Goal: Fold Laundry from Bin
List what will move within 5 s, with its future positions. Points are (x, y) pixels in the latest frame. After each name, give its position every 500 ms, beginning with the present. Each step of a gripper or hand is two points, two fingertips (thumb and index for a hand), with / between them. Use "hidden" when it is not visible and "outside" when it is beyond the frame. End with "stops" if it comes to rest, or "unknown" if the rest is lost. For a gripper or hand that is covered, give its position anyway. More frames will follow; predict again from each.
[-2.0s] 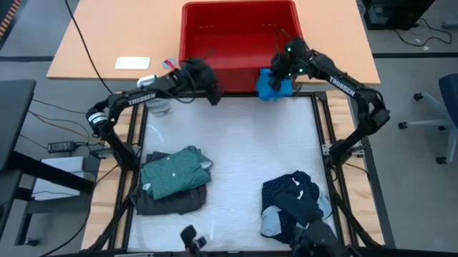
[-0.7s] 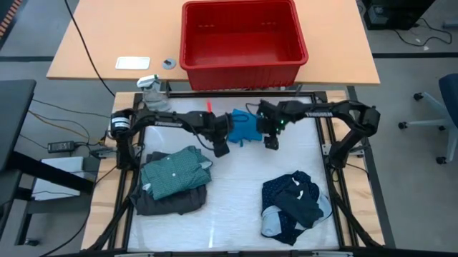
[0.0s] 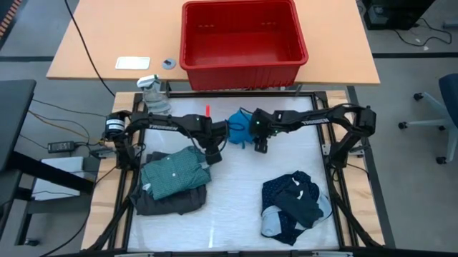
bright blue garment: (243, 128) (248, 138) (255, 153) (256, 150) (256, 136) (254, 121) (254, 119) (238, 161) (230, 164) (217, 157) (214, 154)
robot's left gripper: (211, 143)/(214, 150) (228, 155)/(230, 162) (227, 168)/(228, 175) (236, 152)/(239, 161) (234, 136)/(243, 148) (237, 122)/(247, 131) (244, 110)/(247, 112) (232, 151)/(232, 152) (229, 159)/(229, 159) (213, 148)/(213, 148) (207, 148)/(207, 148)
robot's right gripper: (254, 141)/(255, 133) (259, 150)/(259, 149) (262, 154)/(262, 154) (272, 160)/(272, 160) (265, 135)/(265, 135) (264, 128)/(265, 127) (261, 127)/(262, 127) (273, 134)/(276, 131) (263, 153)/(264, 147) (238, 154)/(239, 144) (232, 142)/(232, 131)

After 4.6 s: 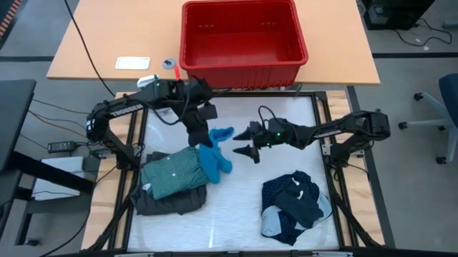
bright blue garment: (214, 155) (214, 154) (213, 154) (223, 154) (240, 154) (252, 153) (251, 144) (249, 136) stops
robot's left gripper: (212, 146)/(212, 147) (206, 150)/(206, 150) (206, 148)/(206, 148) (204, 121)/(205, 121) (225, 118)/(225, 118) (230, 140)/(230, 141) (224, 127)/(226, 128) (222, 120)/(223, 121) (216, 122)/(219, 124) (217, 119)/(218, 122) (224, 125)/(221, 131)
robot's right gripper: (234, 152)/(234, 141) (232, 143)/(232, 131) (228, 146)/(226, 138) (240, 116)/(240, 116) (257, 120)/(257, 120) (274, 137)/(274, 137) (267, 119)/(271, 117) (257, 142)/(260, 140) (269, 121)/(271, 119) (257, 151)/(258, 149) (249, 168)/(253, 161)

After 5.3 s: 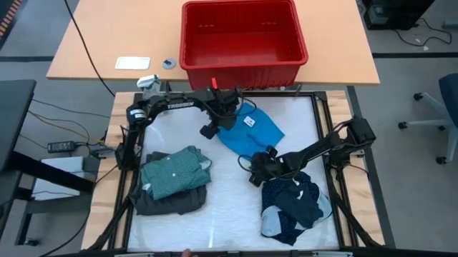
bright blue garment: (250, 133) (250, 138) (256, 156) (261, 153) (264, 148) (265, 147) (265, 147) (264, 154) (263, 153) (261, 151) (258, 148)
robot's left gripper: (225, 124)/(219, 131) (219, 133)/(216, 138) (218, 152)/(218, 153) (245, 131)/(244, 132) (246, 111)/(248, 118) (242, 129)/(246, 134) (236, 139)/(242, 143) (231, 151)/(237, 153) (234, 147)/(240, 148) (241, 143)/(245, 144) (248, 128)/(248, 129)
robot's right gripper: (250, 167)/(255, 159) (259, 172)/(259, 172) (271, 175)/(271, 175) (283, 157)/(283, 157) (288, 147)/(291, 147) (266, 132)/(271, 128) (262, 136)/(269, 129) (267, 147)/(273, 144) (258, 139)/(267, 135) (255, 143)/(259, 141) (253, 126)/(253, 126)

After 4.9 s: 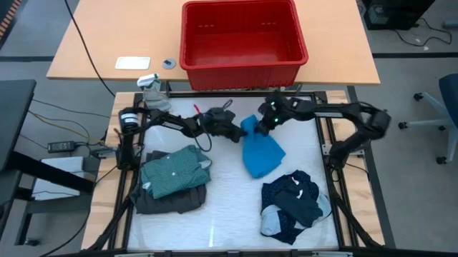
bright blue garment: (260, 148) (252, 148) (251, 152) (254, 157) (254, 157) (255, 156) (254, 156) (253, 156) (261, 160) (271, 166) (289, 187)
robot's left gripper: (247, 134)/(247, 134) (238, 107)/(238, 107) (236, 163)/(236, 163) (236, 143)/(237, 144) (235, 145)/(237, 147) (223, 142)/(224, 145) (237, 151)/(241, 155) (239, 153)/(245, 156) (240, 153)/(242, 154) (254, 156)/(254, 157) (286, 186)/(286, 187)
robot's right gripper: (253, 134)/(253, 134) (258, 108)/(258, 108) (259, 159)/(259, 158) (261, 158)/(262, 158) (260, 152)/(262, 152) (270, 153)/(273, 152) (269, 156)/(277, 155) (262, 155)/(273, 157) (248, 159)/(251, 159) (257, 163)/(258, 163) (295, 191)/(296, 190)

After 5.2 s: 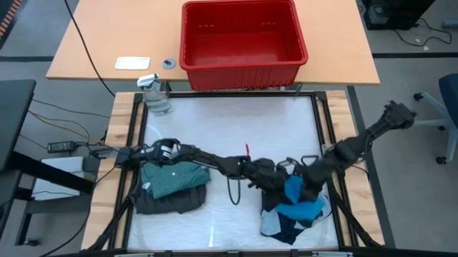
red plastic bin: (243, 44) (243, 44) (243, 44) (243, 44) (243, 44) (243, 44) (243, 44) (243, 51) (246, 72) stops
hand on the left: outside outside outside outside (219, 241)/(209, 228) (206, 222)/(197, 208) (199, 218)/(188, 206) (198, 230)/(186, 220) outside outside outside
hand on the right: outside outside outside outside outside (313, 256)/(325, 250) (302, 219)/(314, 207) (299, 233)/(313, 223) outside outside outside
robot's left gripper: (293, 202)/(293, 203) (279, 202)/(279, 204) (279, 183)/(281, 192) (268, 122)/(272, 131) (235, 73)/(239, 82) (225, 59)/(227, 69) (216, 61)/(218, 70) (212, 83)/(213, 89) (217, 109)/(218, 115) (206, 106)/(211, 112) (204, 135)/(210, 141)
robot's right gripper: (301, 201)/(301, 201) (294, 206)/(297, 203) (306, 206)/(309, 201) (309, 189)/(313, 183) (291, 128)/(296, 119) (268, 89)/(272, 81) (265, 69)/(268, 60) (269, 91)/(272, 83) (276, 116)/(279, 109) (269, 104)/(272, 98) (253, 136)/(254, 131)

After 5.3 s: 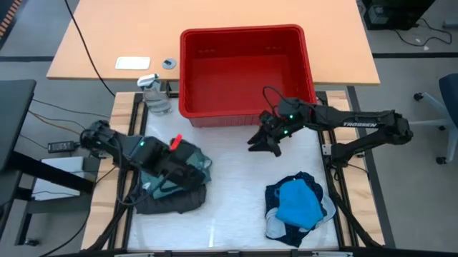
green checked shirt: (176, 172) (177, 172) (177, 172) (177, 172) (190, 175) (203, 177) (212, 178) (214, 178) (216, 178) (221, 169) (229, 105)
dark grey folded garment: (169, 186) (169, 186) (169, 186) (169, 186) (183, 188) (196, 190) (206, 190) (208, 189) (210, 188) (214, 178) (218, 107)
robot's left gripper: (191, 163)/(198, 168) (157, 168)/(165, 170) (140, 175)/(153, 176) (146, 182)/(160, 183) (177, 189)/(189, 190) (182, 191)/(194, 192) (175, 199)/(187, 199) (187, 187)/(196, 186) (203, 181)/(204, 181) (212, 174)/(212, 175) (212, 105)/(213, 105)
robot's right gripper: (249, 149)/(249, 143) (235, 152)/(237, 147) (223, 167)/(228, 164) (221, 167)/(226, 163) (230, 177)/(235, 172) (241, 167)/(246, 162) (237, 169)/(242, 165) (223, 175)/(228, 173) (221, 182)/(222, 181) (225, 176)/(226, 176) (236, 114)/(236, 114)

